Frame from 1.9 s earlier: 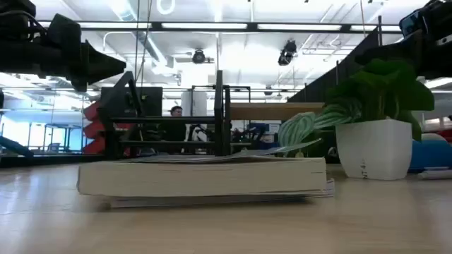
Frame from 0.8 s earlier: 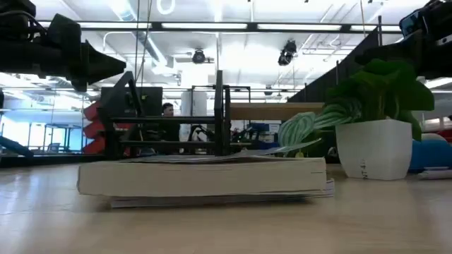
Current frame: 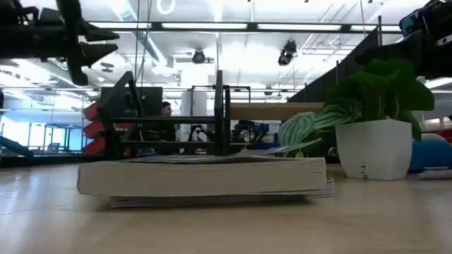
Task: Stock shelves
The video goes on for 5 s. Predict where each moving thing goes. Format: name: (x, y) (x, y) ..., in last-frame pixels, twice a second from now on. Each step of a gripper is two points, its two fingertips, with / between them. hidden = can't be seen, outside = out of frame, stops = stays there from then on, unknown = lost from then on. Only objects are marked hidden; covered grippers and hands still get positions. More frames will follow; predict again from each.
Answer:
thick paperback book: (202, 176) (202, 176) (202, 176) (202, 176) (210, 176) (219, 176) (192, 173) (110, 165) (91, 163) stops
thin white booklet: (220, 195) (220, 195) (220, 195) (220, 195) (223, 196) (227, 197) (201, 194) (130, 185) (114, 183) stops
left gripper: (119, 36)/(118, 47) (184, 32)/(179, 42) (194, 79)/(173, 95) (170, 131)/(139, 147) (167, 148)/(136, 159) (170, 156)/(141, 161) (157, 155)/(132, 156) (119, 139)/(100, 137) (77, 142)/(43, 142) (32, 116)/(7, 122) (6, 126)/(0, 131)

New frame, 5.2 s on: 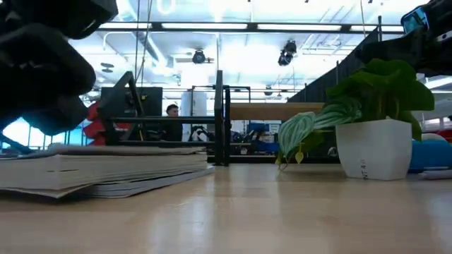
thick paperback book: (92, 167) (110, 166) (127, 165) (140, 164) (153, 163) stops
thin white booklet: (117, 184) (120, 182) (126, 181) (139, 179) (151, 178) stops
left gripper: (0, 145)/(0, 148) (30, 158)/(5, 171) (48, 167)/(8, 185) outside outside outside (0, 114)/(0, 114) (0, 135)/(0, 135) (0, 138)/(0, 138) (0, 143)/(0, 143) (20, 146)/(17, 146)

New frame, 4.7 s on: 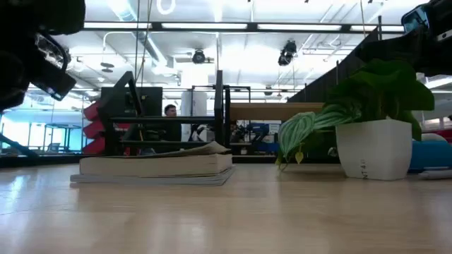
small patterned round tin: hidden (18, 159) (54, 161) (54, 161) (54, 161) (47, 160) stops
left gripper: (0, 148)/(0, 148) (33, 145)/(28, 145) (124, 100)/(113, 100) (133, 120)/(106, 131) (76, 145)/(32, 141) (14, 141)/(0, 145) (58, 71)/(38, 66) outside outside outside outside

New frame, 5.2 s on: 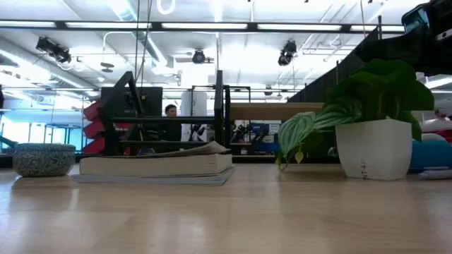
small patterned round tin: (44, 160) (44, 160) (44, 160) (48, 160) (51, 160) (54, 159) (65, 144) (136, 64) (253, 16) (264, 72) (246, 90)
left gripper: outside (79, 49)/(91, 68) (53, 105)/(80, 115) (47, 127)/(76, 131) (41, 148)/(72, 146) (39, 165)/(67, 159) (60, 145)/(70, 142) (135, 62)/(137, 63) (257, 16)/(248, 14) (272, 74)/(255, 69) (255, 93)/(235, 87)

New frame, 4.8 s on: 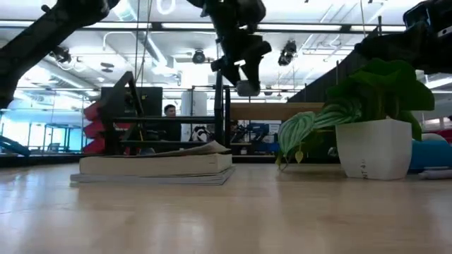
left gripper: (257, 91)/(238, 85) (251, 96)/(232, 90) (260, 61)/(241, 66) (269, 27)/(250, 42) (255, 3)/(237, 0) (218, 7)/(214, 8) (213, 12)/(209, 13) stops
right gripper: (354, 46)/(355, 51) (354, 45)/(355, 50) (354, 45)/(355, 50) (354, 45)/(355, 50) (350, 47)/(352, 52) (351, 30)/(349, 39) (374, 6)/(370, 19) outside outside outside outside

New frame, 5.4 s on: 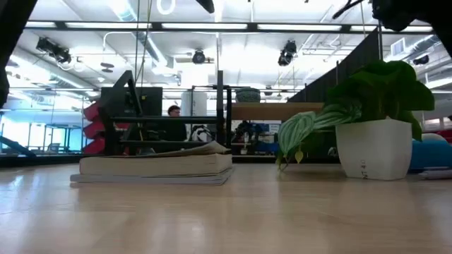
white textured cylindrical pot: hidden hidden hidden hidden (295, 65) (299, 74) (299, 78) stops
right gripper: outside outside outside outside (288, 44)/(295, 39) (293, 57)/(298, 51) (292, 63)/(297, 57) (290, 64)/(292, 60) (291, 58)/(285, 58) (291, 55)/(281, 56) outside

